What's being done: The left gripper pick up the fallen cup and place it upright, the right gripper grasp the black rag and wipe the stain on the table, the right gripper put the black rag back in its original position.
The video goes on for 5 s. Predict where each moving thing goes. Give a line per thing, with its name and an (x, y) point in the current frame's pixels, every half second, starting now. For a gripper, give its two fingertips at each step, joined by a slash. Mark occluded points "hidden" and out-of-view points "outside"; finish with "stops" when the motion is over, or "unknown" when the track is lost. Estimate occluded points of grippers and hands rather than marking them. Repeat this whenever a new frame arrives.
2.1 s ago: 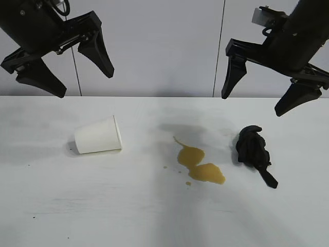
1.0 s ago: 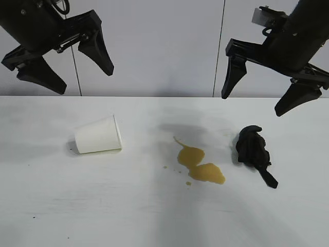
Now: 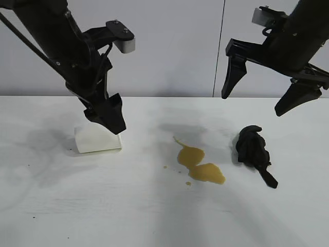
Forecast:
white paper cup: (99, 136) (99, 136) (99, 137) (102, 138) (110, 136) (122, 117) (126, 93) (117, 104) (117, 123) (118, 137) (114, 143)
robot's left gripper: (113, 115)/(122, 134) (113, 130)/(121, 151) (102, 132)/(110, 152) (105, 140)/(112, 158) (116, 141)/(121, 155) (136, 122)/(142, 135) (139, 85)/(141, 92) (130, 101)/(132, 113) (131, 125)/(132, 137) (130, 132)/(132, 145) (130, 136)/(132, 151)
robot's right gripper: (234, 104)/(268, 114) (234, 104)/(268, 114) (233, 101)/(267, 112) (233, 101)/(267, 112) (233, 101)/(267, 112) (233, 102)/(267, 113) (233, 102)/(267, 112) (232, 99)/(266, 109) (232, 98)/(265, 108) stops

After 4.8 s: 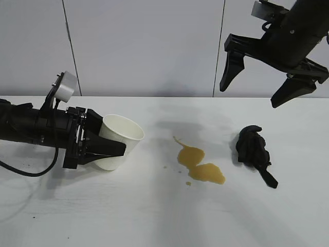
white paper cup: (118, 141) (108, 145) (104, 147) stops
black rag: (254, 152) (254, 152) (254, 152) (254, 152) (254, 152) (258, 152) (212, 135) (184, 142) (196, 145) (218, 162) (198, 179)
robot's left gripper: (130, 137)/(132, 150) (130, 134)/(132, 149) (118, 88)/(127, 91) (78, 112)/(105, 107) (75, 110)/(104, 104) (76, 110)/(104, 103) (76, 110)/(104, 104) (75, 110)/(104, 104) (75, 110)/(104, 104) (74, 113)/(103, 106) (74, 113)/(103, 107)
robot's right gripper: (231, 96)/(264, 106) (231, 96)/(264, 106) (232, 97)/(265, 107) (232, 99)/(266, 108) (251, 129)/(283, 132) (250, 158)/(260, 159) (215, 134)/(219, 135) (169, 151)/(173, 152) (191, 150)/(195, 150) (212, 169)/(217, 169) (187, 177)/(192, 177)

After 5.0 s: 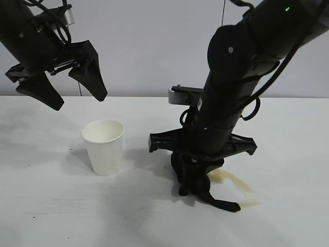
black rag: (195, 180) (204, 169) (243, 177) (275, 210) (240, 209) (202, 174) (200, 170) (219, 184) hidden hidden hidden
robot's right gripper: (186, 179)/(191, 179) (198, 169)/(202, 170) (233, 178)/(238, 179) (267, 220)/(273, 220) (228, 210)/(234, 211) (190, 173)/(195, 173) (187, 170)/(192, 170) (224, 201)/(230, 201) (306, 246)/(312, 246) outside outside

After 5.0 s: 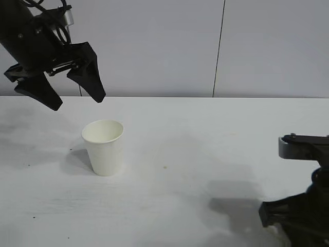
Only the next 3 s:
black rag: hidden (237, 198) (224, 181) (241, 182) (265, 181) (279, 190) (278, 193)
robot's right gripper: outside (225, 201)/(230, 201) (216, 183)/(221, 183) (235, 186)/(241, 186) (265, 190)/(270, 190) (261, 179)/(297, 179) (238, 108)/(277, 114)

